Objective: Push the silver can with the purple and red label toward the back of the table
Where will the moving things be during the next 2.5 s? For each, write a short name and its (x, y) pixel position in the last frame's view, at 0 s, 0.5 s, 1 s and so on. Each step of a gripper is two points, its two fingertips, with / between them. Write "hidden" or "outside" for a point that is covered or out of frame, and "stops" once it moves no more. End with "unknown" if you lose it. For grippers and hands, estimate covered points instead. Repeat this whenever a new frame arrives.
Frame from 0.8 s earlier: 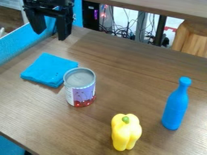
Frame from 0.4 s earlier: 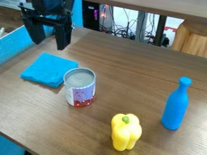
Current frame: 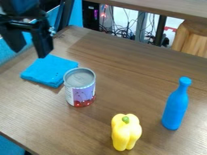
silver can with purple and red label: (80, 87) (80, 87) (80, 87) (81, 85) (89, 74) (96, 63)
black robot gripper: (17, 52)/(41, 58) (3, 89)/(25, 94) (27, 108)/(51, 113) (49, 107)/(72, 113) (64, 91)/(86, 97) (79, 76)/(99, 80)

